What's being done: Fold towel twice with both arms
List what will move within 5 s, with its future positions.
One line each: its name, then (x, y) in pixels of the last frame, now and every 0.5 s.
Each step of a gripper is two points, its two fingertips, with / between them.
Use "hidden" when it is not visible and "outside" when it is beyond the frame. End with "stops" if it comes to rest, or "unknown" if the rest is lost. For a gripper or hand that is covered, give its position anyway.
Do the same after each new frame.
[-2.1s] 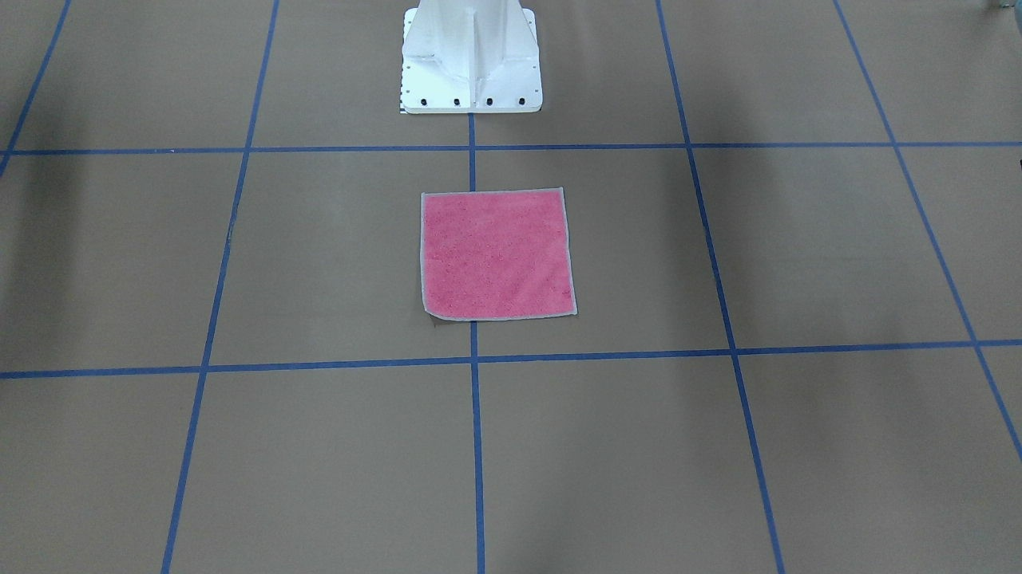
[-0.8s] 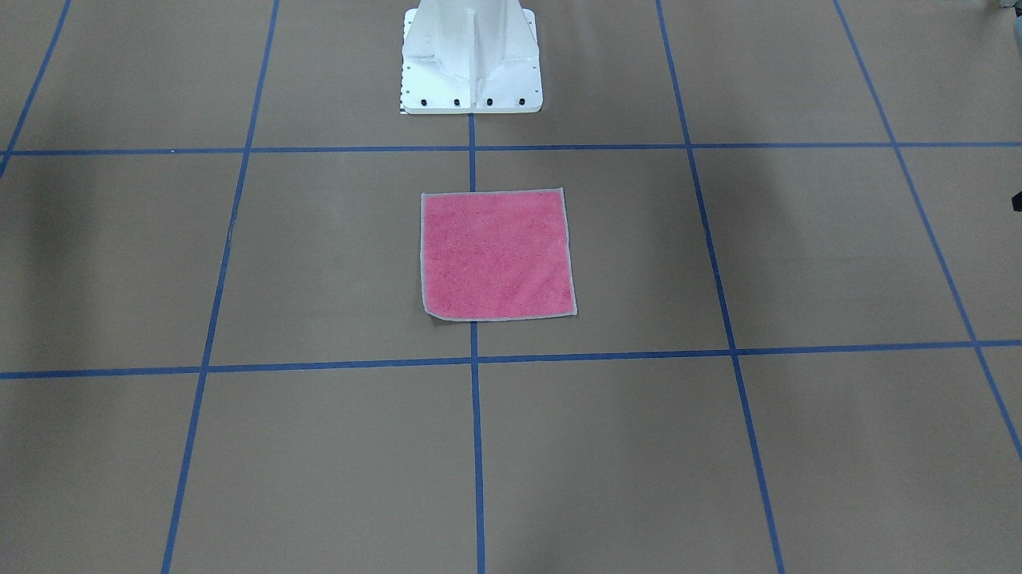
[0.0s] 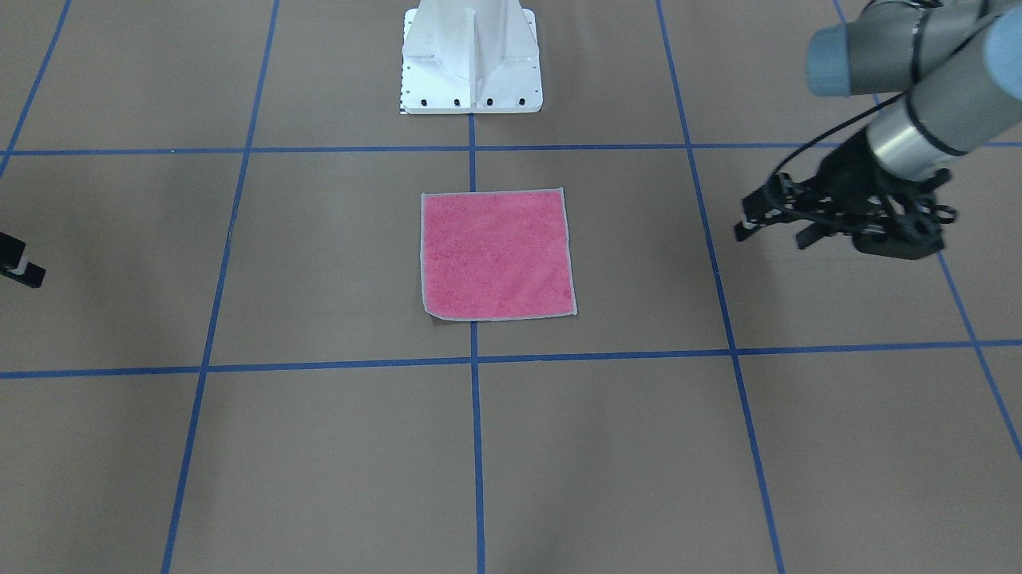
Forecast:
robot's left gripper: (798, 243)/(741, 235) (640, 221)/(592, 225) (589, 203)/(543, 207) (574, 194)/(529, 198) (568, 195)/(523, 200) (565, 195)/(524, 200) (564, 197)/(527, 202) (562, 198)/(529, 202) (556, 198)/(534, 201) (538, 198)/(537, 198) (534, 196)/(533, 196)
robot's right gripper: (38, 281)/outside (195, 274)/(141, 274) (327, 248)/(280, 247) (363, 222)/(316, 225) (370, 215)/(323, 220) (370, 214)/(324, 219) (370, 215)/(323, 219) (370, 214)/(323, 219) (370, 214)/(323, 219) (376, 211)/(329, 215) (409, 200)/(362, 205)

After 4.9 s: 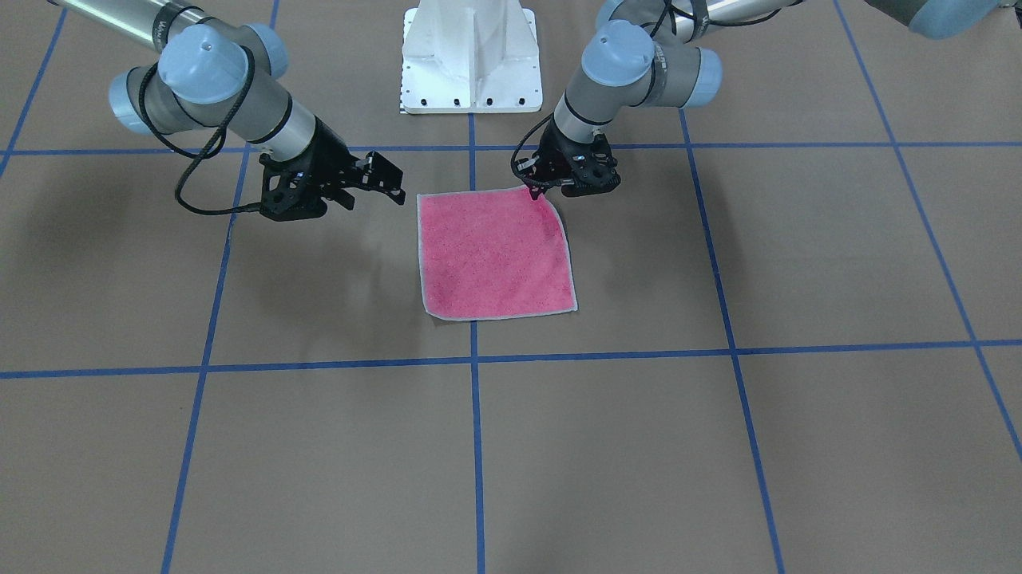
robot's right gripper: (402, 201)/(355, 206) (441, 202)/(396, 206) (452, 203)/(407, 207) (453, 202)/(411, 206) (452, 203)/(413, 206) (450, 203)/(415, 206) (448, 204)/(415, 206) (448, 203)/(421, 205) (436, 204)/(436, 204) (436, 205)/(436, 205) (445, 204)/(426, 205)

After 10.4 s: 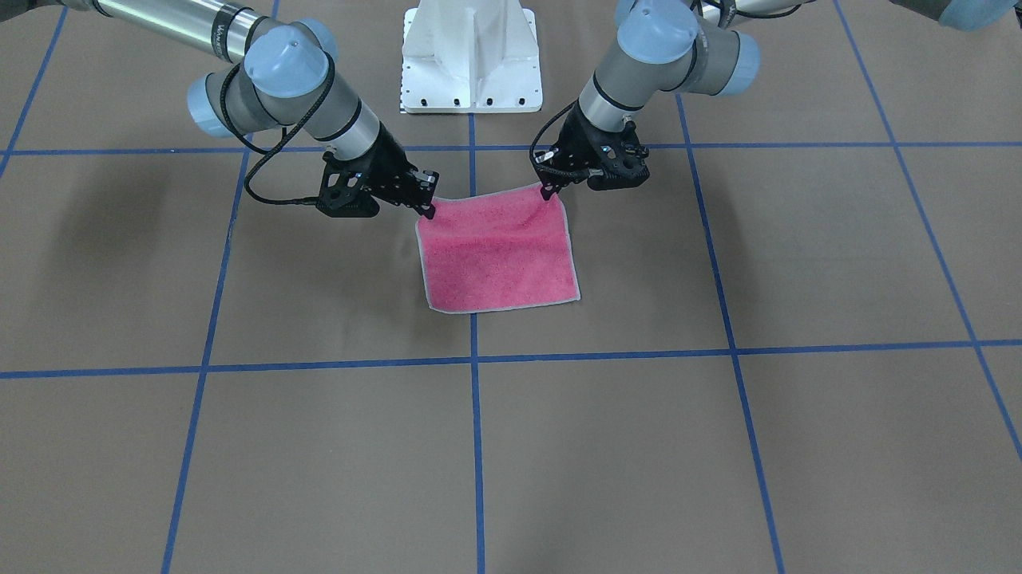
pink towel with grey underside: (497, 250) (499, 261) (501, 272) stops
robot's left gripper: (545, 196)/(544, 196) (553, 220)/(553, 220) (557, 240)/(556, 240) (561, 250)/(560, 250) (560, 256)/(559, 256) (562, 259)/(561, 259) (561, 258)/(557, 259) (582, 250)/(540, 260) (579, 248)/(536, 259) (562, 254)/(518, 265) (555, 259)/(512, 270)
robot's right gripper: (433, 214)/(432, 214) (439, 237)/(439, 237) (446, 253)/(445, 253) (445, 272)/(444, 272) (443, 280)/(442, 279) (440, 286)/(440, 285) (442, 285)/(440, 285) (453, 290)/(416, 285) (445, 298)/(399, 290) (432, 306)/(386, 297) (424, 310)/(378, 302)

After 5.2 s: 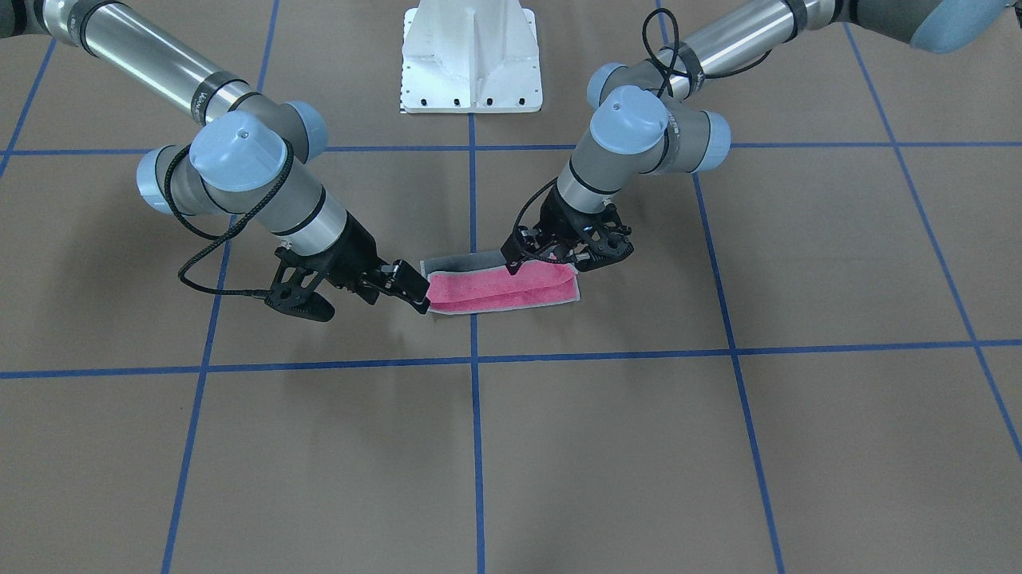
robot's left gripper: (554, 258)/(511, 270) (556, 256)/(513, 268) (560, 251)/(517, 262) (567, 248)/(524, 260) (567, 252)/(525, 264) (558, 254)/(516, 266) (548, 258)/(506, 270) (534, 264)/(491, 278) (523, 267)/(479, 281) (508, 269)/(464, 284) (503, 273)/(458, 288)
robot's right gripper: (424, 310)/(378, 301) (426, 309)/(379, 300) (427, 308)/(380, 300) (427, 308)/(380, 300) (427, 308)/(380, 300) (427, 308)/(380, 300) (425, 307)/(379, 299) (422, 305)/(375, 296) (412, 305)/(366, 296) (392, 305)/(347, 295) (388, 306)/(342, 296)

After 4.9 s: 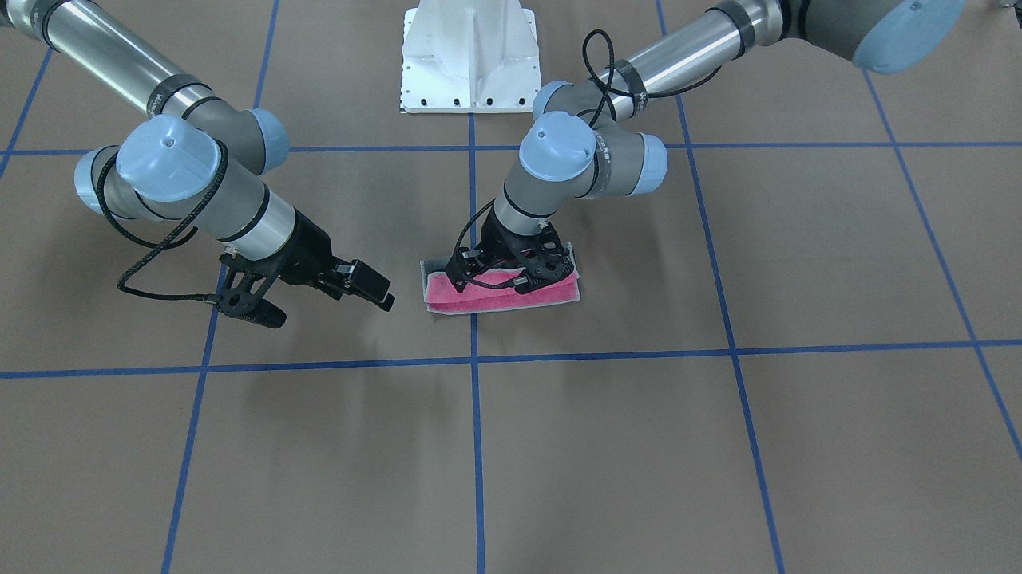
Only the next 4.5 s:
robot's left gripper: (503, 272)/(458, 287) (504, 281)/(459, 295) (500, 296)/(455, 309) (494, 303)/(448, 317) (493, 313)/(446, 328) (500, 321)/(451, 335) (552, 326)/(503, 339) (583, 324)/(534, 335) stops
robot's right gripper: (388, 306)/(343, 296) (383, 304)/(338, 294) (381, 303)/(336, 293) (379, 301)/(334, 291) (377, 300)/(332, 290) (382, 294)/(337, 284) (419, 271)/(376, 259) (443, 269)/(398, 256) (444, 277)/(402, 264) (437, 283)/(408, 274)

